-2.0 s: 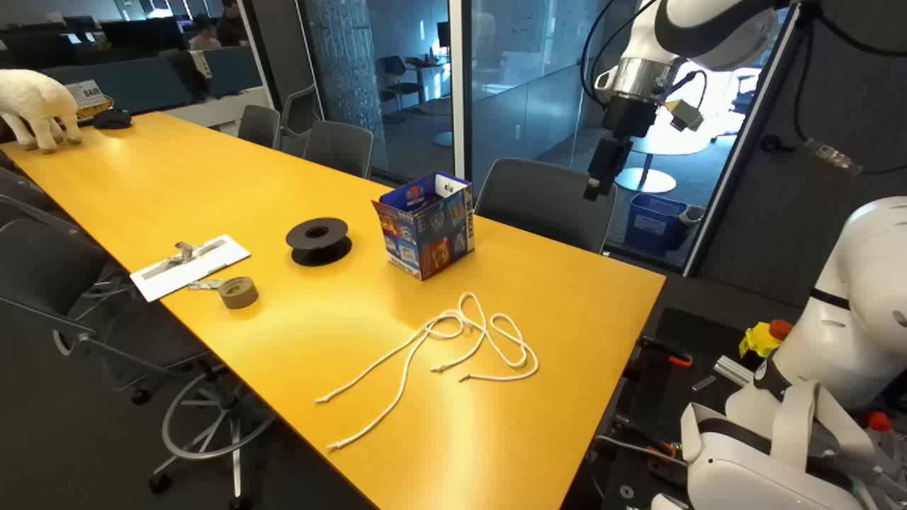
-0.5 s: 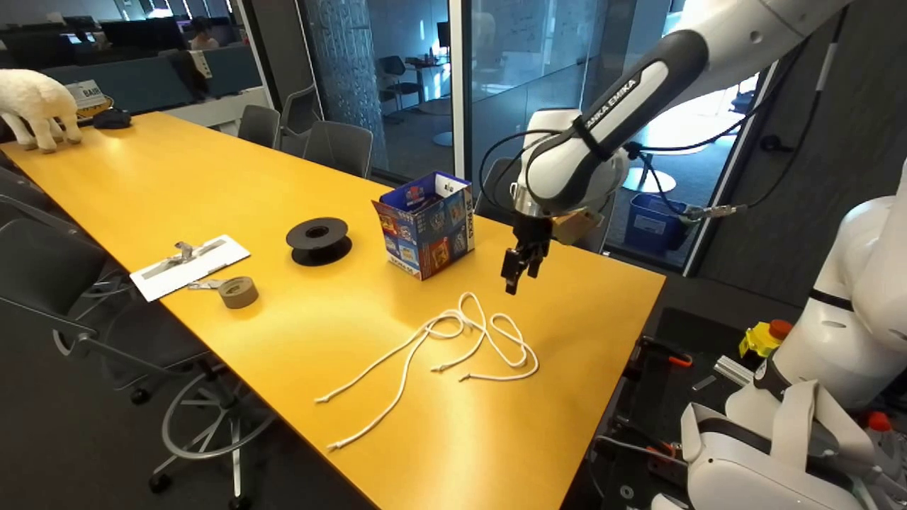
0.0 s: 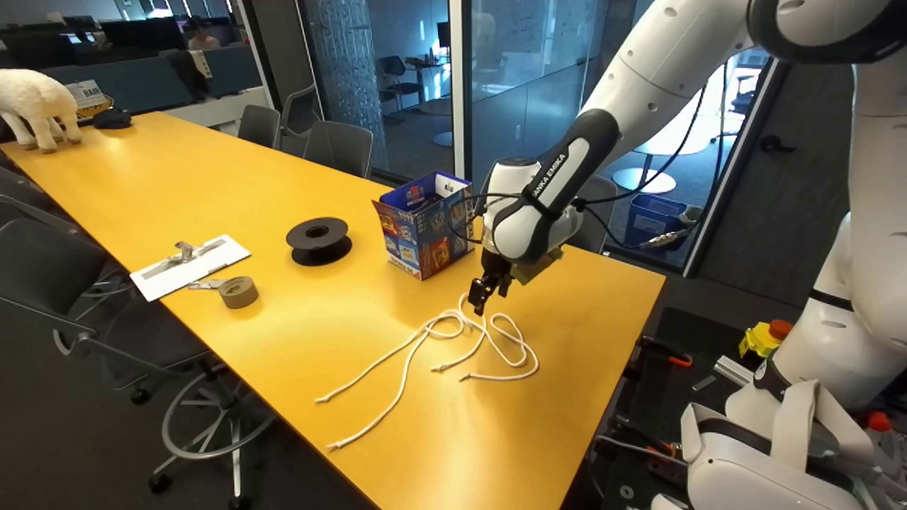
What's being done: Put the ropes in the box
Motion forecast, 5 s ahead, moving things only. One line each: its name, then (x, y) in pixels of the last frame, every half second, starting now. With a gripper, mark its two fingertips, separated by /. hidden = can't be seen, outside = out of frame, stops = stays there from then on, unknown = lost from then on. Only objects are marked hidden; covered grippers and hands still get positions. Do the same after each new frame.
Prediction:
white rope: (400, 366) (400, 366) (400, 366) (400, 366) (400, 366) (400, 365) (404, 361) (408, 357) (414, 343) (418, 312) (418, 250)
white rope: (495, 341) (495, 341) (495, 341) (495, 341) (495, 341) (495, 341) (495, 341) (496, 341) (494, 334) (486, 317) (468, 281)
gripper: (501, 296)/(480, 314) (485, 301)/(464, 319) (475, 309)/(454, 327) (470, 309)/(449, 327) (470, 307)/(450, 326) (473, 309)/(453, 328) (471, 310)/(456, 325) (466, 312)/(463, 316) (469, 307)/(468, 309) (462, 266)/(461, 267) (442, 196)/(441, 196)

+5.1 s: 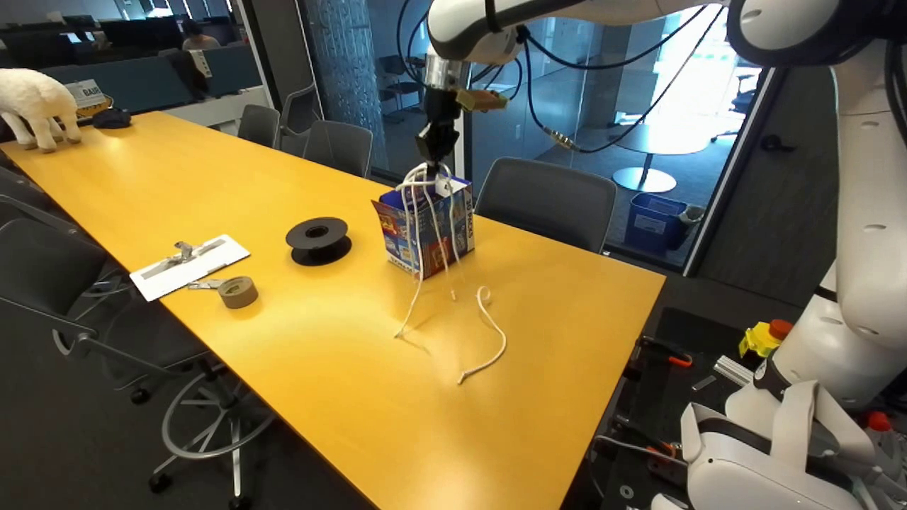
white rope: (418, 234) (396, 137) (398, 113) (402, 93) (415, 88) (428, 85) (437, 89) (432, 117) (422, 148) (419, 157) (415, 177)
white rope: (463, 272) (432, 210) (425, 186) (421, 166) (430, 163) (440, 161) (447, 166) (448, 183) (449, 198) (452, 206) (448, 225)
gripper: (434, 175)/(433, 175) (418, 81)/(416, 81) (411, 31)/(408, 30) (408, 30)/(405, 28) (419, 26)/(416, 25) (434, 18)/(432, 16) (439, 31)/(436, 30) (430, 61)/(428, 60) (420, 99)/(418, 98) (417, 121)/(415, 120) (418, 155)/(416, 155)

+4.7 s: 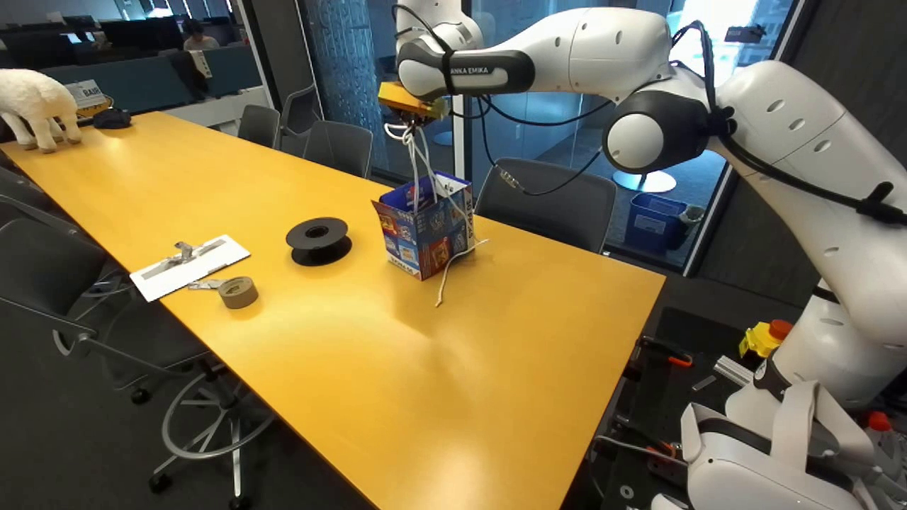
white rope: (415, 166) (415, 182) (417, 190) hidden hidden hidden hidden hidden hidden hidden hidden
white rope: (451, 211) (446, 232) (445, 243) (446, 253) stops
gripper: (414, 133)/(412, 132) (422, 165)/(420, 165) (428, 185)/(426, 184) (433, 188)/(430, 187) (440, 194)/(419, 191) (436, 180)/(405, 177) (433, 179)/(402, 182) (457, 195)/(428, 205) (490, 190)/(463, 200) (519, 224)/(491, 229) (512, 245)/(483, 247)

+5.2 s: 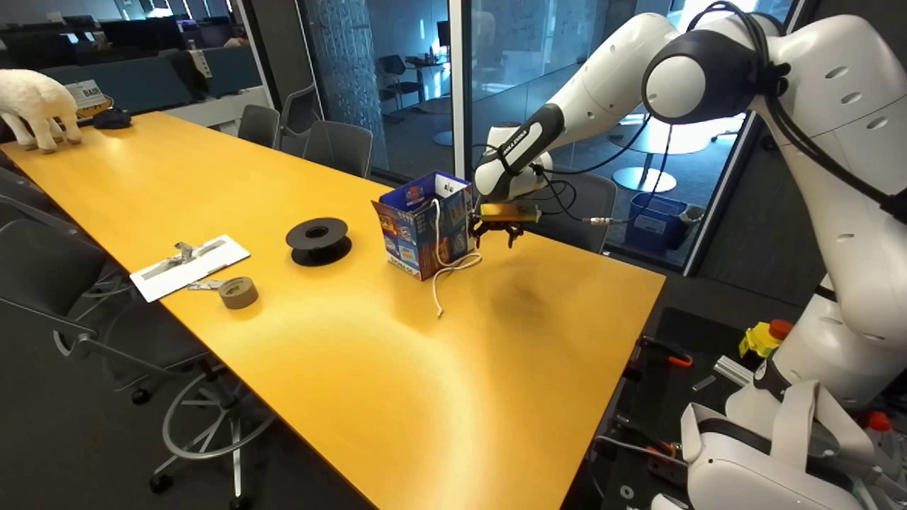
white rope: (446, 256) (446, 256) (446, 256) (446, 256) (447, 256) (449, 256) (449, 256) (446, 252) (442, 238) (441, 216) (435, 187)
gripper: (510, 246)/(480, 247) (509, 250)/(480, 249) (504, 256)/(476, 255) (502, 259)/(475, 258) (501, 259)/(474, 258) (494, 261)/(480, 261) (486, 262)/(484, 262) (481, 254)/(478, 254) (454, 215)/(452, 214) (439, 179)/(436, 178) (418, 131)/(416, 130)

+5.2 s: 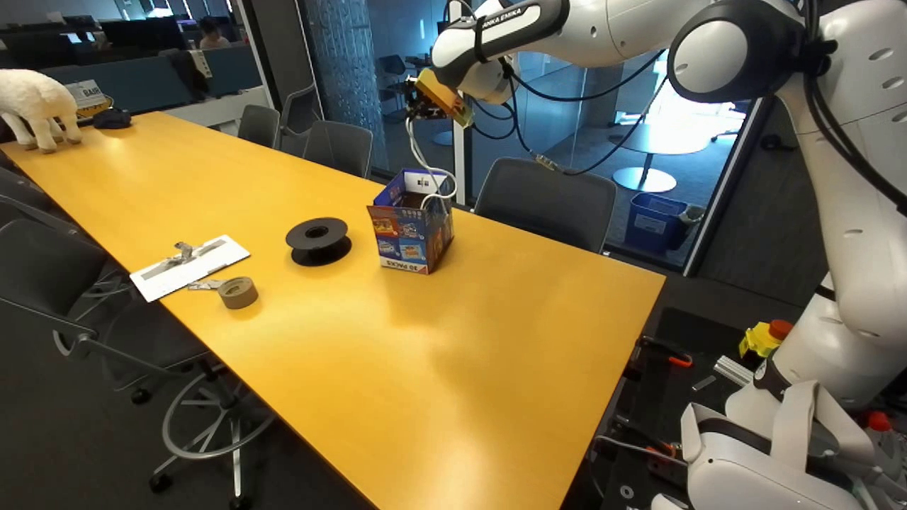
white rope: (431, 174) (415, 170) (400, 166) (397, 173) (402, 188) hidden hidden hidden hidden hidden hidden
gripper: (408, 118)/(406, 116) (383, 82)/(381, 80) (380, 82)/(378, 80) (384, 117)/(382, 116) (394, 142)/(392, 141) (417, 161)/(399, 155) (446, 173)/(415, 172) (478, 169)/(448, 178) (493, 169)/(464, 182) (514, 170)/(484, 183) (579, 192)/(549, 210)

